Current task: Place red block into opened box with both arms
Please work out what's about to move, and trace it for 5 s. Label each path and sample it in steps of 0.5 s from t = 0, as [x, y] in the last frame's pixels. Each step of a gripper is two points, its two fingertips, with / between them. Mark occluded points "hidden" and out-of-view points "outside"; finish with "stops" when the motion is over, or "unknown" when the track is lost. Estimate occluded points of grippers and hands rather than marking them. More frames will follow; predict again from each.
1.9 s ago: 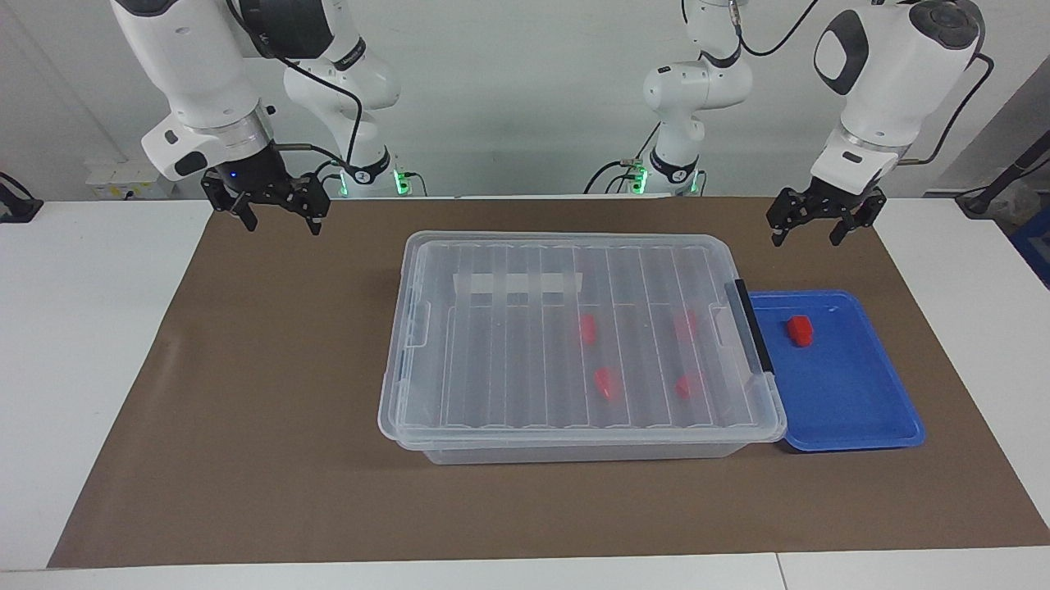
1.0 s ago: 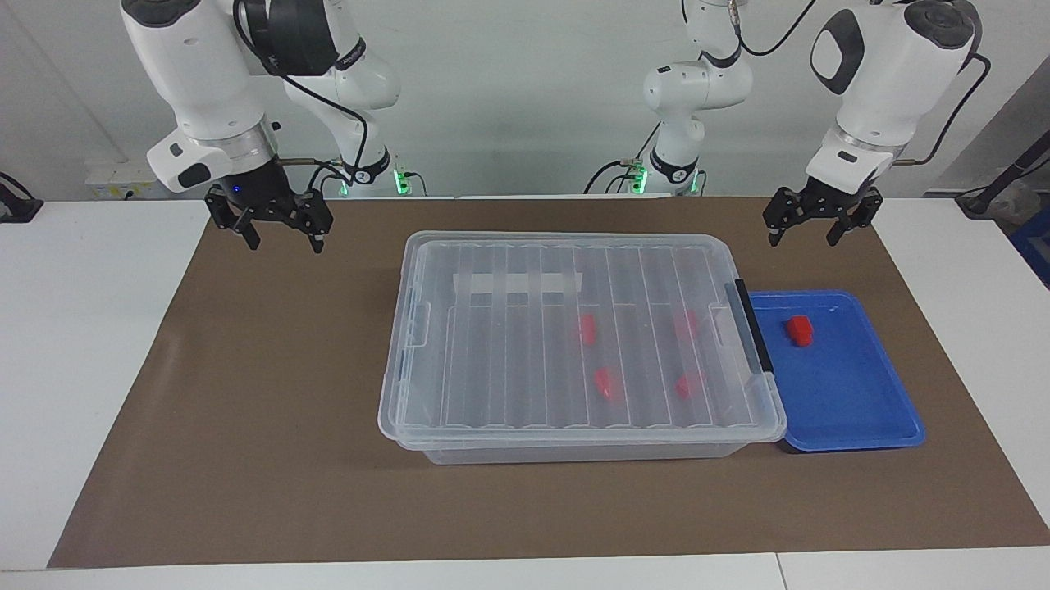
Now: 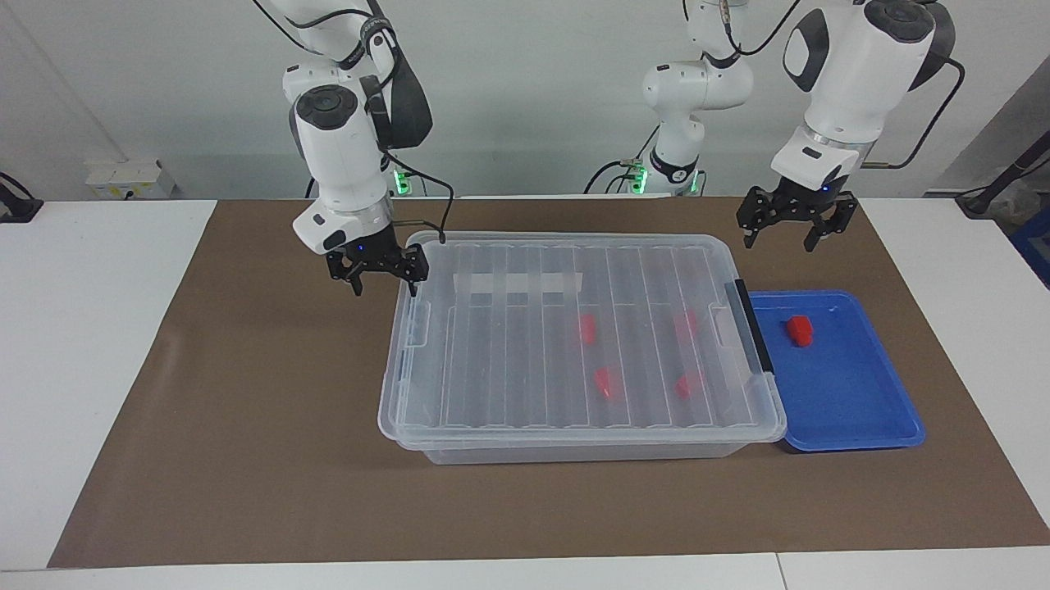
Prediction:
clear plastic box lid: [579, 334] [579, 334] [573, 334] [532, 334] [480, 334] [447, 334] [437, 334] stops
red block: [799, 329] [799, 329] [799, 329] [799, 329] [799, 329] [799, 329] [799, 329] [799, 329] [805, 328] [814, 304] [759, 303]
robot's left gripper: [752, 243]/[808, 246] [763, 244]/[818, 245] [764, 244]/[820, 245] [764, 244]/[820, 245] [767, 244]/[823, 244] [792, 283]/[840, 278] [789, 318]/[833, 317] [783, 324]/[823, 324] [793, 326]/[808, 326] [818, 284]/[831, 282] [733, 301]/[741, 292]
robot's right gripper: [362, 292]/[412, 293] [361, 290]/[411, 291] [354, 291]/[404, 291] [318, 296]/[369, 292] [266, 300]/[318, 290] [241, 301]/[294, 288] [236, 301]/[290, 288] [229, 300]/[283, 289] [256, 295]/[313, 290] [269, 274]/[327, 274] [273, 247]/[331, 251]

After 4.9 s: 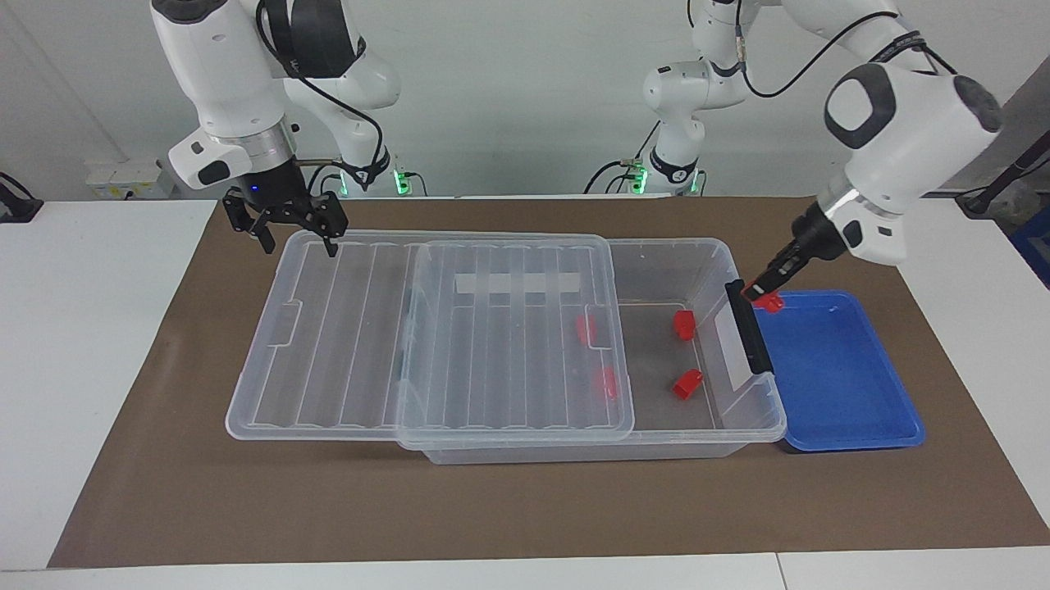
clear plastic box lid: [435, 334] [435, 334] [435, 334] [435, 334] [435, 334] [435, 334] [435, 334] [436, 334] [441, 334] [472, 334] [532, 334]
red block: [766, 300] [718, 319] [677, 337] [651, 352] stops
robot's left gripper: [756, 294]/[764, 285] [672, 328]/[683, 320] [662, 337]/[675, 331] [639, 351]/[652, 346] [637, 354]/[654, 347] [652, 337]/[690, 319] [748, 263]/[800, 251] [799, 249]/[854, 243] [792, 225]/[857, 218] [801, 227]/[862, 222] [786, 228]/[847, 224]
robot's right gripper: [274, 250]/[332, 254] [267, 229]/[326, 234] [256, 220]/[315, 225] [250, 218]/[308, 224] [248, 219]/[305, 225] [236, 268]/[256, 271] [230, 313]/[230, 313] [250, 321]/[251, 322] [267, 321]/[267, 321] [311, 319]/[311, 320] [353, 313]/[353, 313]

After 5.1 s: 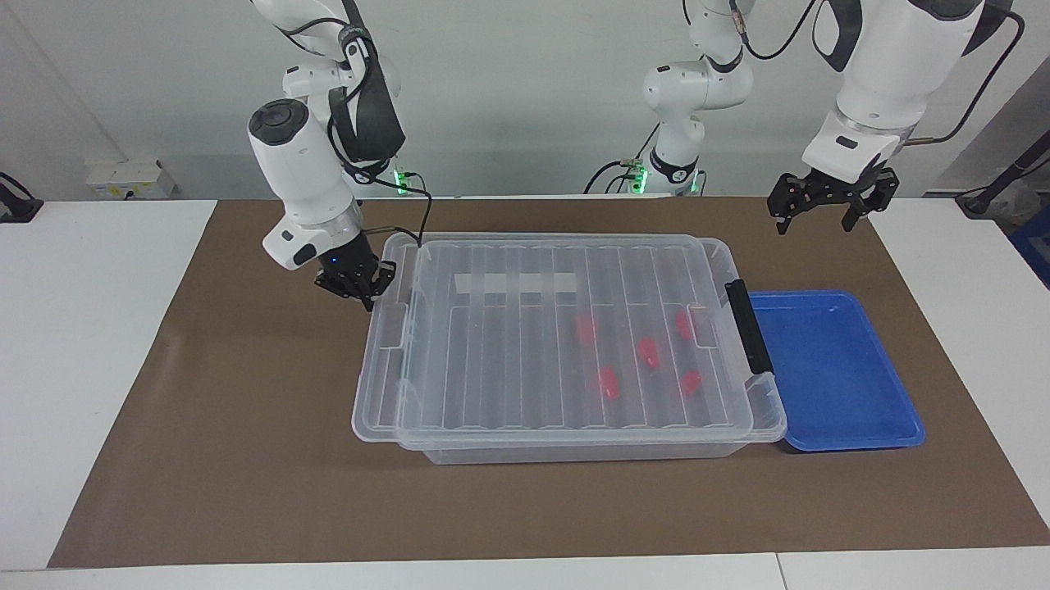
clear plastic box lid: [551, 334] [570, 334] [576, 334] stops
robot's right gripper: [370, 308]/[370, 308] [393, 302]/[393, 302] [393, 302]/[394, 302] [394, 302]/[394, 302] [397, 301]/[397, 301] [398, 301]/[398, 301] [366, 298]/[379, 296] [283, 266]/[337, 266] [251, 237]/[310, 239] [254, 239]/[312, 242] [230, 215]/[289, 221]

